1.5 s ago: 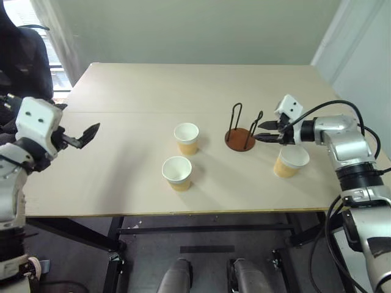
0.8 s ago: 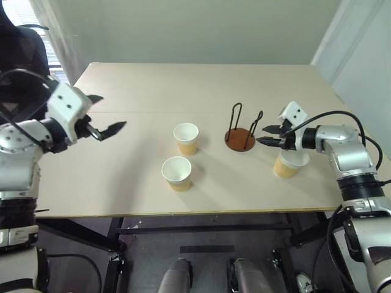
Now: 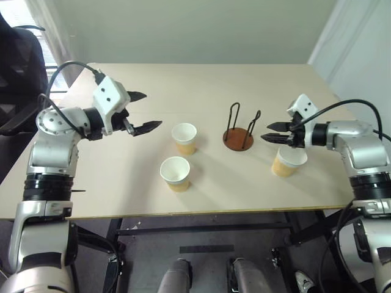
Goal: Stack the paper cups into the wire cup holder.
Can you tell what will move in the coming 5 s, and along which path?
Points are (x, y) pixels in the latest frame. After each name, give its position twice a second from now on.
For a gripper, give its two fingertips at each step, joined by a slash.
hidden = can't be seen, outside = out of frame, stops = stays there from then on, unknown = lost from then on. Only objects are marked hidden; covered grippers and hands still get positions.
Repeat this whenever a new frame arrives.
wire cup holder with wooden base: (241, 132) (241, 132) (241, 132) (241, 132) (241, 132) (241, 131) (233, 136) (221, 146) (223, 146) (232, 146) (228, 151)
left gripper: (147, 96)/(162, 121) (148, 95)/(164, 121) (149, 95)/(165, 120) (161, 117)/(170, 142) (163, 119)/(171, 145) (162, 119)/(170, 145) (162, 117)/(170, 142) (161, 117)/(169, 143) stops
right gripper: (266, 127)/(260, 136) (263, 127)/(255, 139) (260, 128)/(250, 142) (256, 126)/(245, 140) (253, 123)/(242, 138) (249, 124)/(245, 128) (241, 129)/(238, 132) (229, 138)/(227, 142) (231, 139)/(228, 143) (240, 139)/(237, 143) (236, 144)/(234, 147)

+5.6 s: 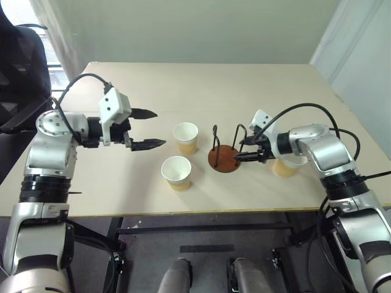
yellow and white paper cup: (291, 161) (292, 161) (292, 161) (293, 161) (293, 161) (288, 132) (271, 101) (251, 102) (244, 115) (240, 118) (241, 118)
left gripper: (158, 115)/(166, 142) (168, 118)/(176, 143) (176, 118)/(181, 145) (181, 118)/(185, 146) (187, 118)/(189, 146) (182, 118)/(185, 145) (180, 117)/(183, 143) stops
right gripper: (239, 142)/(232, 157) (267, 131)/(260, 146) (281, 137)/(277, 152) (289, 147)/(288, 161) (298, 157)/(299, 170) (293, 134)/(292, 145) (278, 106)/(276, 116) (260, 108)/(257, 117) (253, 120)/(250, 129) (249, 125)/(247, 132) (249, 126)/(247, 132)

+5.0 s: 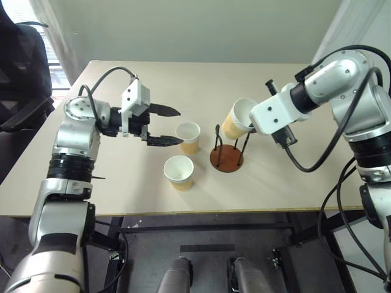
yellow and white paper cup: (241, 118) (239, 122) (236, 131) (231, 145) (231, 145) (231, 145) (233, 145) stops
yellow and white paper cup: (189, 137) (189, 137) (189, 137) (189, 137) (189, 137) (189, 137) (189, 137) (191, 137) (191, 137) (190, 136) (188, 123)
left gripper: (181, 115)/(184, 141) (180, 115)/(183, 141) (179, 114)/(182, 141) (176, 115)/(178, 141) (164, 120)/(159, 146) (183, 105)/(173, 132) (188, 120)/(176, 145) (186, 121)/(173, 148) (190, 126)/(178, 149) (191, 132)/(181, 146) (191, 120)/(181, 135)
right gripper: (249, 126)/(247, 132) (246, 127)/(248, 134) (240, 119)/(245, 135) (235, 101)/(242, 134) (260, 95)/(254, 126) (272, 101)/(266, 130) (273, 101)/(268, 130) (273, 106)/(270, 135) (274, 107)/(271, 135) (276, 108)/(273, 135) (287, 111)/(284, 137)

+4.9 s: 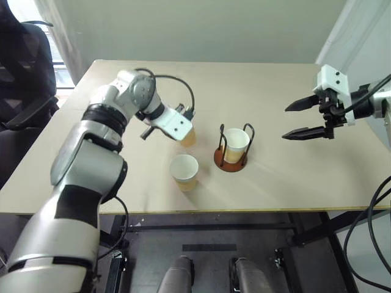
yellow and white paper cup: (185, 129) (203, 96) (233, 93) (241, 107) (240, 111) (238, 117) (239, 130) (239, 140) stops
left gripper: (186, 126)/(177, 141) (207, 95)/(198, 109) (234, 92)/(225, 105) (243, 105)/(233, 118) (241, 109)/(232, 122) (239, 114)/(230, 127) (245, 111)/(226, 132) (243, 105)/(221, 131) (206, 135)/(179, 156) (182, 157)/(152, 173) (180, 169)/(149, 182)
right gripper: (285, 110)/(282, 137) (295, 114)/(292, 139) (298, 115)/(296, 140) (298, 118)/(296, 143) (297, 120)/(295, 145) (296, 121)/(294, 147) (297, 121)/(295, 147) (299, 122)/(296, 148) (295, 124)/(294, 150) (292, 125)/(293, 151) (292, 125)/(292, 151)

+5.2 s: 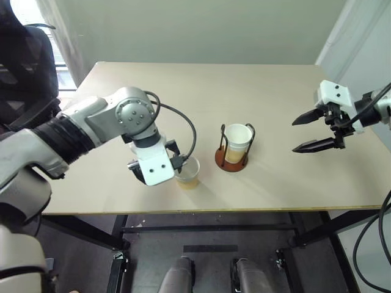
yellow and white paper cup: (187, 171) (185, 170) (184, 151) (190, 111) (209, 93) (226, 97) (235, 104) (239, 112) (239, 119) stops
left gripper: (180, 174)/(148, 186) (182, 169)/(161, 179) (183, 149)/(169, 157) (192, 110)/(180, 120) (212, 93)/(202, 106) (228, 95)/(218, 108) (236, 102)/(226, 115) (240, 110)/(231, 123) (240, 116)/(230, 129) (238, 117)/(228, 129) (237, 117)/(227, 129)
right gripper: (291, 125)/(292, 151) (291, 125)/(292, 151) (293, 122)/(293, 148) (299, 119)/(299, 145) (303, 115)/(303, 141) (298, 101)/(299, 127) (295, 100)/(297, 126) (298, 102)/(300, 129) stops

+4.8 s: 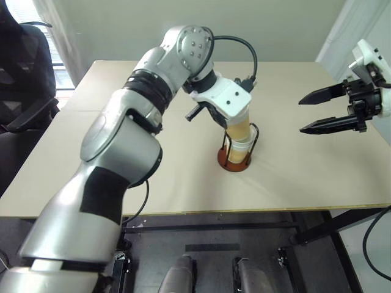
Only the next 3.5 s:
wire cup holder with wooden base: (236, 152) (236, 152) (236, 152) (234, 152) (231, 151) (230, 151) (224, 150) (222, 150)
yellow and white paper cup: (239, 146) (238, 146) (238, 146) (236, 146) (233, 145) (233, 145) (226, 145) (224, 145)
yellow and white paper cup: (241, 141) (239, 141) (239, 141) (237, 141) (234, 141) (235, 140) (227, 140) (225, 140)
yellow and white paper cup: (236, 120) (235, 119) (237, 121) (236, 126) (234, 133) (235, 136) (228, 135) (225, 136)
left gripper: (237, 117)/(227, 129) (236, 116)/(226, 128) (238, 118)/(229, 130) (219, 98)/(215, 115) (196, 74)/(200, 96) (117, 76)/(134, 90) (78, 84)/(99, 90) (82, 84)/(103, 89)
right gripper: (298, 104)/(299, 131) (298, 104)/(299, 131) (298, 104)/(299, 131) (295, 104)/(293, 129) (292, 103)/(285, 127) (291, 103)/(279, 122) (282, 97)/(266, 111) (276, 93)/(258, 107)

